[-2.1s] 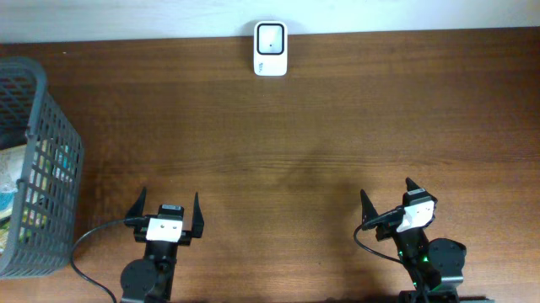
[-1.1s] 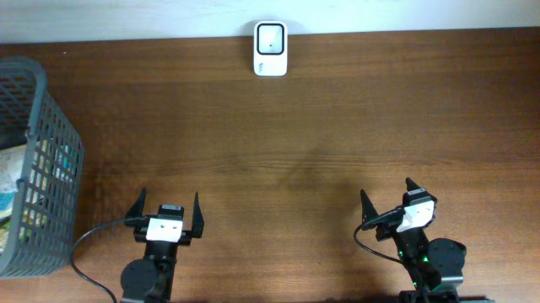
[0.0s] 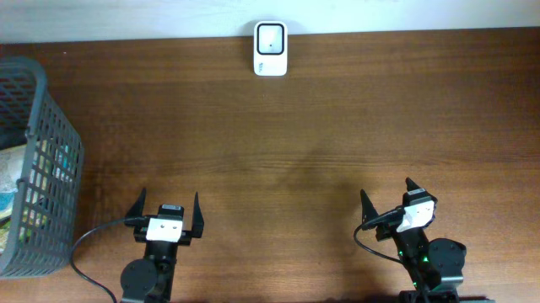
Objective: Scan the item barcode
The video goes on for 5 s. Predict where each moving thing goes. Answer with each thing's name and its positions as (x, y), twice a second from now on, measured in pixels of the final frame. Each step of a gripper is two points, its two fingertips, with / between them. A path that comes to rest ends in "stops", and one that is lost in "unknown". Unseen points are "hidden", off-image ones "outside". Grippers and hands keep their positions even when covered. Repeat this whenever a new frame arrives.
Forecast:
left gripper: (144, 188)/(197, 192) (144, 188)/(197, 192) (144, 188)/(197, 192) (144, 188)/(197, 192) (144, 188)/(197, 192) (144, 188)/(197, 192) (138, 189)/(192, 190) (124, 160)/(184, 164) (89, 120)/(146, 131) (45, 86)/(89, 106) (11, 59)/(45, 86)

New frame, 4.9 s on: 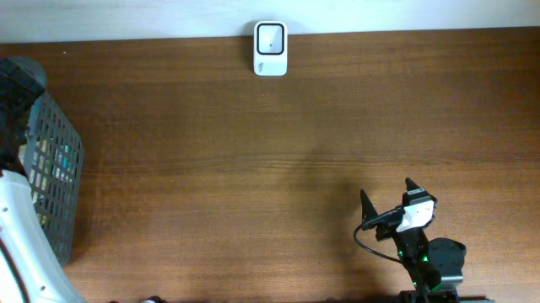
pale yellow snack bag: (15, 175) (15, 175) (15, 175) (15, 175) (17, 174) (15, 160) (70, 130) (228, 98) (266, 162) stops
left gripper: (10, 59)/(44, 86) (17, 61)/(49, 88) (7, 88)/(34, 105) (4, 135)/(27, 141) (19, 144)/(32, 164) (19, 141)/(29, 163) (75, 118)/(78, 144) (232, 98)/(219, 126) (245, 125)/(235, 148) (71, 35)/(83, 73) (2, 109)/(10, 128)

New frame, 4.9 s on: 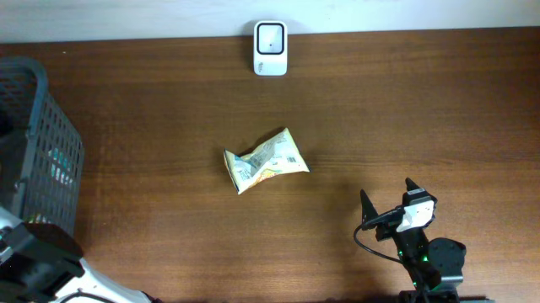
teal tissue pack: (61, 164) (70, 162) (74, 162) (74, 162) (52, 145) (16, 119) (93, 63) (164, 113) (216, 160) stops
grey plastic basket: (34, 167) (41, 162) stops
left gripper: (2, 109)/(10, 128) outside (51, 130)/(49, 156) (56, 139)/(53, 162) outside outside (105, 35)/(105, 69) (155, 30)/(155, 66) (125, 18)/(135, 58) (34, 66)/(47, 100) (31, 116)/(36, 142)

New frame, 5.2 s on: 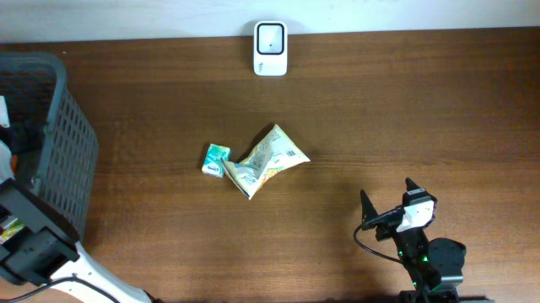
orange tissue pack: (6, 162) (6, 162) (11, 60) (137, 90) (251, 150) (327, 190) stops
green juice carton: (27, 230) (27, 230) (32, 228) (32, 228) (32, 228) (32, 228) (32, 228) (33, 225) (25, 200) (43, 137) (144, 113)
left gripper: (42, 123)/(42, 148) (33, 132)/(36, 154) (20, 57)/(28, 90) (80, 39)/(85, 84) (107, 40)/(114, 84) (57, 57)/(76, 93) outside (24, 184)/(27, 213) (30, 185)/(30, 219) outside (149, 92)/(150, 115)

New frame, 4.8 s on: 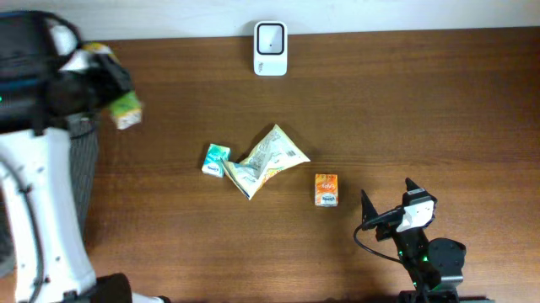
orange tissue pack: (327, 190) (327, 190) (327, 190) (327, 190) (327, 190) (327, 190) (327, 190) (325, 189) (324, 188) (320, 126) (320, 66)
green juice carton: (114, 87) (186, 150) (190, 152) stops
left gripper: (114, 59)/(132, 91) (186, 127)/(167, 141) (130, 73)/(132, 106) (99, 71)/(105, 107) (95, 83)/(99, 117) stops
right gripper: (362, 189)/(408, 178) (362, 189)/(408, 178) (362, 189)/(408, 178) (362, 189)/(408, 178) (362, 189)/(408, 178) (359, 189)/(404, 175) (355, 188)/(398, 172) (343, 188)/(367, 176) (331, 188)/(336, 180) (326, 128)/(328, 123) (328, 70)/(329, 66)

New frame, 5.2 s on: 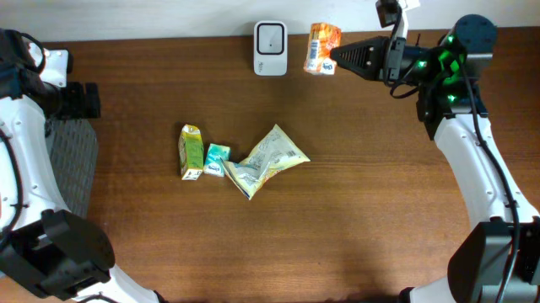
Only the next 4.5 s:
orange tissue pack: (322, 49) (287, 35) (271, 82) hidden hidden hidden (334, 91) (404, 143) (427, 142) (428, 141)
right gripper: (330, 55)/(332, 51) (295, 40)/(297, 35) (278, 84)/(280, 79) (256, 43)/(261, 39) (267, 40)/(273, 37) (265, 39)/(272, 35) (338, 93)/(339, 86) (413, 147)/(410, 135) (394, 152)/(389, 137) (281, 149)/(298, 148)

